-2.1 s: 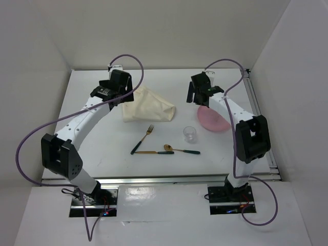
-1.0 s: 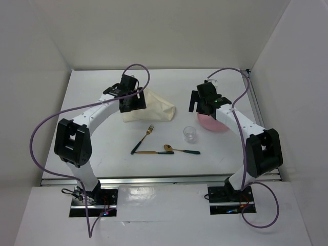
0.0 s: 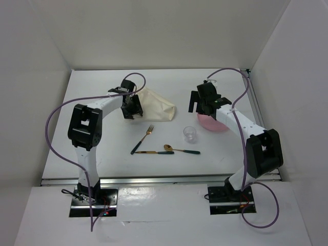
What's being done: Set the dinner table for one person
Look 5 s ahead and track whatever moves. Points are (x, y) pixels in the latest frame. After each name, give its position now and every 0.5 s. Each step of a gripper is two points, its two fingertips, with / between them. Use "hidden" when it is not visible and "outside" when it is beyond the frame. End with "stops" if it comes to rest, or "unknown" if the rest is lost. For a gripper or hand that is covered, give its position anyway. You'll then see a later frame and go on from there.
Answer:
cream cloth placemat: (149, 106) (147, 107) (144, 108) (141, 110) (137, 115) (135, 117) (134, 120) (146, 112) (157, 108) (155, 112) (153, 114)
robot's left gripper: (133, 118)/(142, 115) (137, 115)/(137, 115) (135, 96)/(135, 96) (124, 121)/(124, 121) (122, 131)/(122, 131) (119, 141)/(119, 141) (117, 143)/(117, 143) (122, 126)/(122, 126) (132, 108)/(132, 108) (126, 134)/(126, 134) (125, 132)/(125, 132)
robot's right gripper: (192, 109)/(209, 111) (189, 109)/(206, 111) (169, 108)/(182, 109) (154, 103)/(166, 102) (141, 109)/(153, 106) (139, 114)/(151, 109) (139, 114)/(146, 110) (153, 111)/(153, 111) (175, 101)/(181, 103) (169, 104)/(180, 105) (158, 115)/(167, 113)

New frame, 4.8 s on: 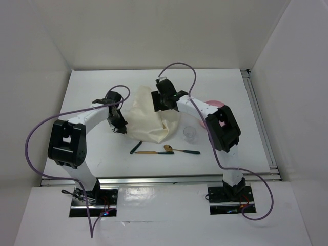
cream cloth placemat: (153, 114) (153, 114) (153, 114) (156, 95) (157, 105) (157, 111) (157, 111) (154, 97) (155, 92) (155, 102) (155, 108)
robot's left gripper: (125, 132)/(125, 132) (125, 132)/(125, 132) (124, 132)/(124, 132) (125, 92)/(125, 92) (124, 125)/(124, 125) (122, 121)/(122, 121) (122, 121)/(122, 121) (115, 95)/(115, 95) (102, 71)/(102, 71) (99, 72)/(99, 72) (109, 84)/(115, 79)
robot's right gripper: (156, 108)/(166, 106) (160, 116)/(167, 114) (167, 116)/(167, 116) (176, 78)/(176, 78) (191, 116)/(200, 119) (191, 115)/(200, 119) (189, 124)/(195, 127) (193, 94)/(193, 94) (204, 61)/(204, 61) (204, 66)/(204, 66) (182, 76)/(192, 80)

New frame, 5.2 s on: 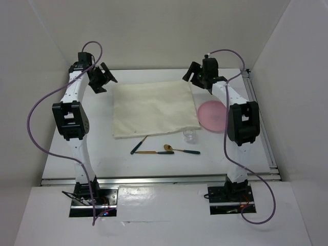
clear drinking glass: (190, 134) (190, 134) (190, 134) (190, 134) (190, 134) (190, 134) (190, 134) (190, 134) (191, 135) (191, 125) (189, 102)
robot's left gripper: (106, 90)/(116, 81) (119, 104)/(121, 103) (132, 124)/(136, 123) (133, 109)/(135, 108) (129, 116)/(132, 115) (129, 122)/(132, 121) (124, 108)/(129, 106) (122, 110)/(128, 107) (123, 110)/(129, 108) stops
robot's right gripper: (183, 78)/(193, 83) (195, 97)/(207, 101) (190, 128)/(202, 130) (182, 109)/(188, 110) (181, 114)/(185, 115) (183, 118)/(187, 120) (186, 94)/(198, 97) (193, 127)/(204, 130) (194, 132)/(197, 133) (196, 133)/(196, 133) (192, 89)/(193, 89)

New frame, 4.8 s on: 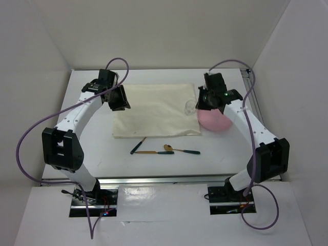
clear drinking glass: (192, 108) (183, 91) stops
gold fork with green handle: (143, 140) (143, 140) (143, 140) (143, 140) (141, 138) (138, 138) (137, 139) (135, 138) (133, 121) (132, 100) (129, 107)
robot's left gripper: (124, 109)/(130, 107) (123, 121)/(131, 120) (127, 142)/(138, 142) (126, 145)/(140, 143) (130, 151)/(138, 150) (132, 148)/(136, 148) (130, 153)/(134, 153) (129, 150)/(132, 150) (129, 127)/(133, 126) (129, 111)/(132, 111) (127, 117)/(130, 116)
robot's right gripper: (197, 107)/(197, 107) (186, 81)/(186, 81) (190, 89)/(190, 89) (183, 88)/(196, 91) (188, 73)/(203, 77) (191, 83)/(206, 87) (192, 84)/(207, 88) (194, 84)/(209, 89) (195, 85)/(210, 89) (199, 97)/(215, 102) (211, 113)/(225, 121)

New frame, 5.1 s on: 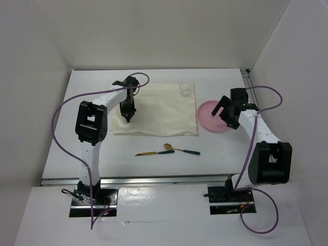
pink plate: (215, 116) (215, 116) (215, 116) (216, 107) (185, 91) (155, 105) (155, 108) stops
robot's left gripper: (127, 118)/(129, 118) (120, 117)/(132, 116) (115, 102)/(128, 99) (117, 102)/(130, 100) (114, 99)/(127, 96) (111, 102)/(125, 98) (114, 116)/(127, 112) (119, 117)/(132, 114) stops
robot's right gripper: (214, 115)/(227, 125) (218, 122)/(230, 133) (215, 124)/(225, 133) (227, 122)/(227, 122) (199, 99)/(199, 99) (171, 108)/(171, 108) (166, 108)/(176, 111) (178, 102)/(191, 105) (179, 140)/(191, 140) (162, 159)/(170, 152) (158, 157)/(164, 149)

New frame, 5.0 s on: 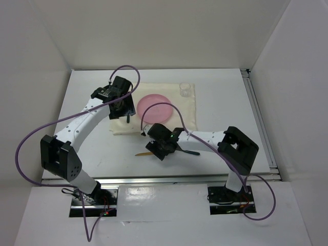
gold knife with green handle: (155, 153) (154, 154) (154, 153) (158, 145) (167, 128) (176, 115) (180, 116) stops
gold spoon with green handle: (181, 150) (181, 150) (181, 150) (181, 150) (181, 150) (181, 150) (181, 150) (181, 150) (181, 150) (175, 156) (186, 112)
robot's left gripper: (118, 117)/(131, 114) (118, 117)/(131, 114) (118, 115)/(131, 111) (119, 103)/(132, 99) (114, 99)/(128, 94) (115, 101)/(129, 97) stops
robot's right gripper: (158, 157)/(164, 149) (158, 159)/(162, 154) (159, 157)/(159, 156) (159, 152)/(160, 150) (170, 122)/(172, 122) (176, 119)/(178, 119) (179, 121)/(186, 121) (178, 147)/(186, 144) (183, 153)/(188, 150) (177, 160)/(178, 159) (185, 114)/(186, 114)

